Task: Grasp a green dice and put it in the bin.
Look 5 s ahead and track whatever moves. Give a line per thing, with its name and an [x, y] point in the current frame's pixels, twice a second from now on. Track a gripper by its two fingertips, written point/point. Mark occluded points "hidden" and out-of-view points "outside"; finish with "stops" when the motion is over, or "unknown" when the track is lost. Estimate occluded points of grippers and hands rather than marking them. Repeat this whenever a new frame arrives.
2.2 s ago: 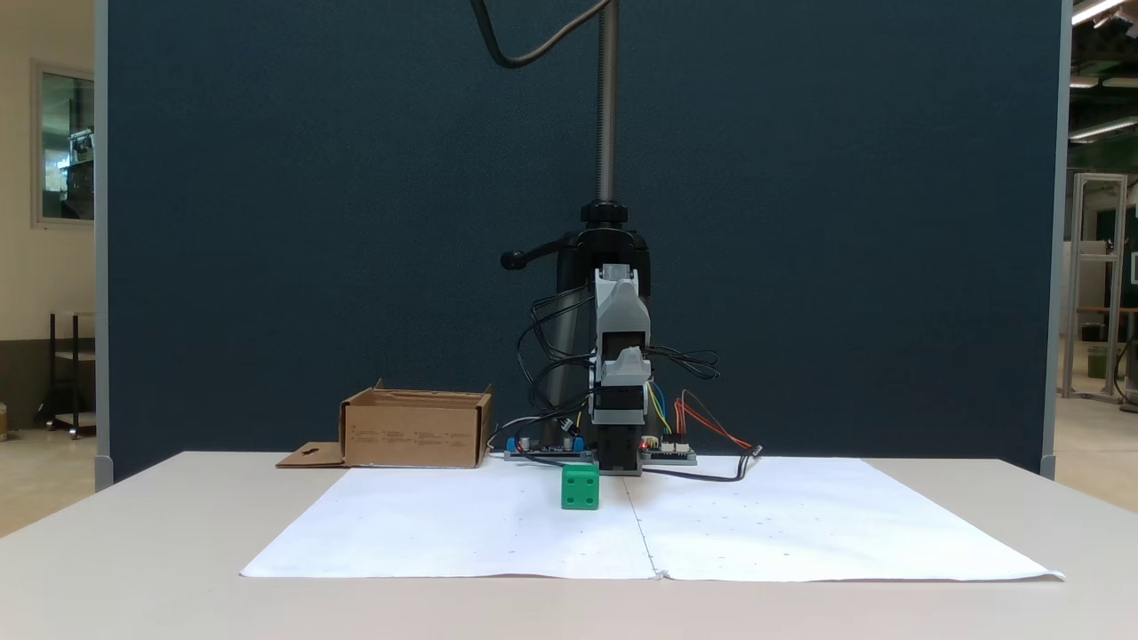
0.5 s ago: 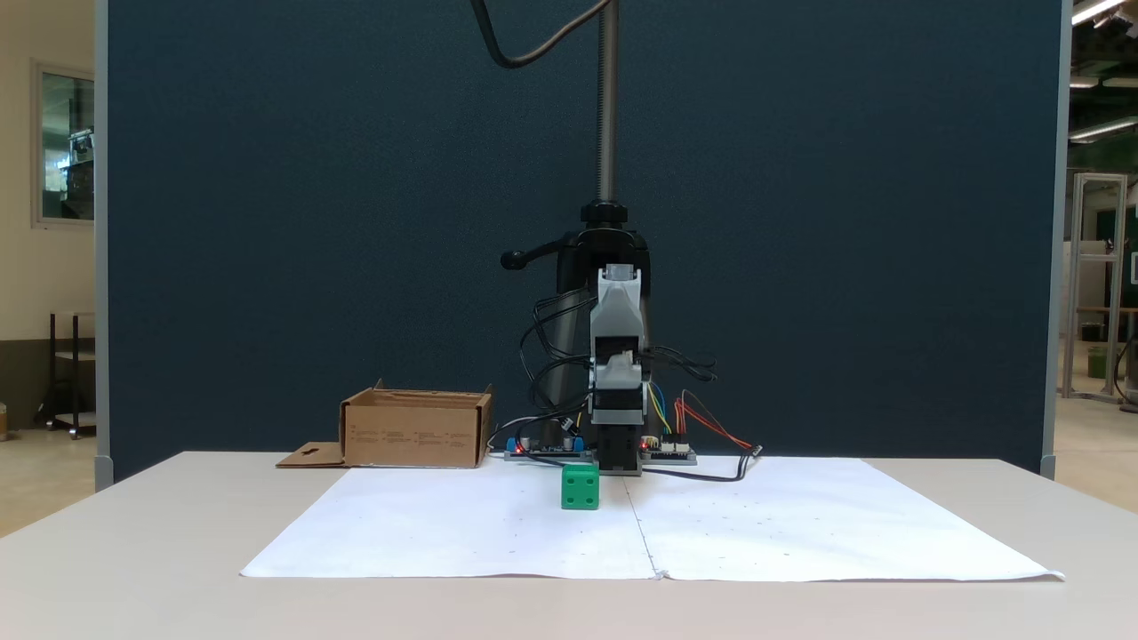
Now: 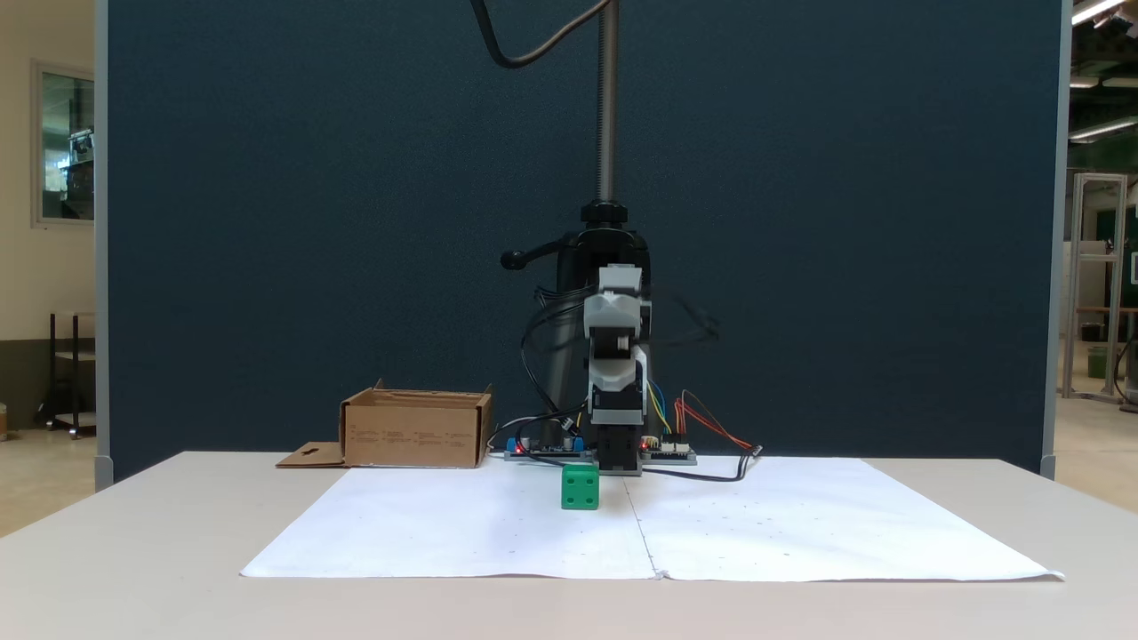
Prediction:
gray robot gripper: [610, 297]/[612, 379] [635, 283]/[629, 359] [626, 368]/[621, 382] [596, 361]/[599, 373] [574, 357]/[581, 370] [575, 404]/[583, 404] [576, 434]/[583, 428] [576, 441]/[583, 436] [574, 452]/[583, 446] [574, 469]/[583, 464] [573, 484]/[582, 476]

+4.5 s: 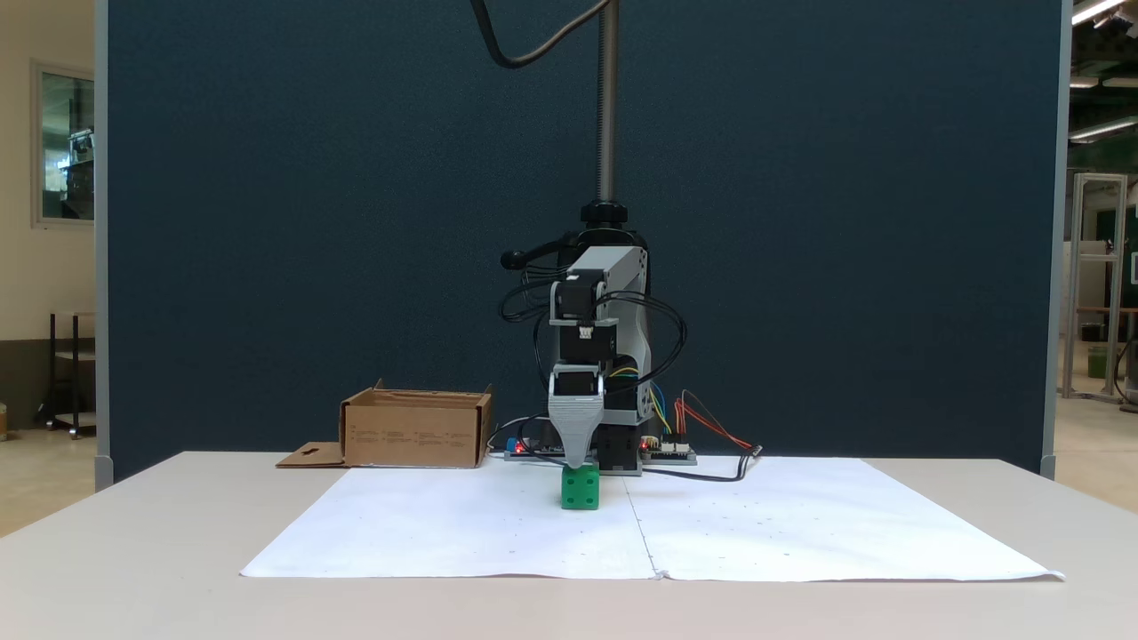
green dice: [580, 487] [580, 487] [580, 487] [580, 487] [578, 488] [577, 489] [564, 446] [516, 368] [457, 351] [432, 361] [429, 368]
gray robot gripper: [574, 469]/[583, 464] [573, 484]/[582, 476] [571, 499]/[581, 488] [569, 514]/[580, 500] [572, 514]/[581, 501] [573, 513]/[581, 501] [555, 469]/[568, 461] [493, 386]/[524, 385] [428, 362]/[472, 366] [409, 369]/[452, 374] [397, 372]/[443, 381]

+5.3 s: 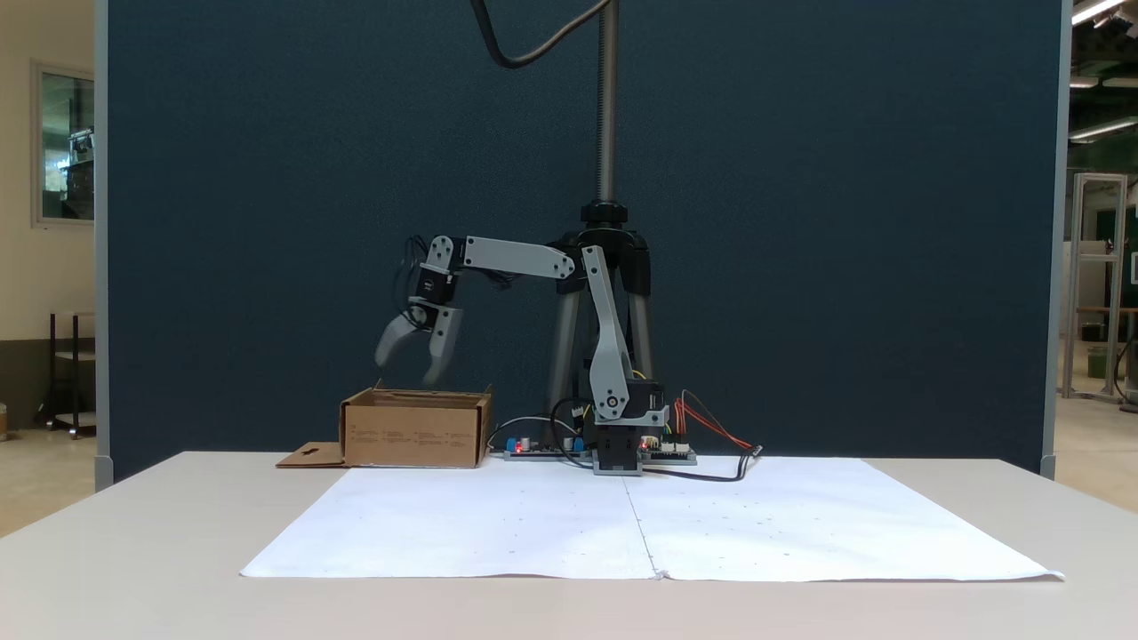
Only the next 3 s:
gray robot gripper: [379, 364]/[429, 382] [384, 290]/[443, 340] [576, 352]/[596, 402] [628, 338]/[628, 404] [628, 468]/[626, 482] [628, 392]/[629, 425] [628, 316]/[632, 369]

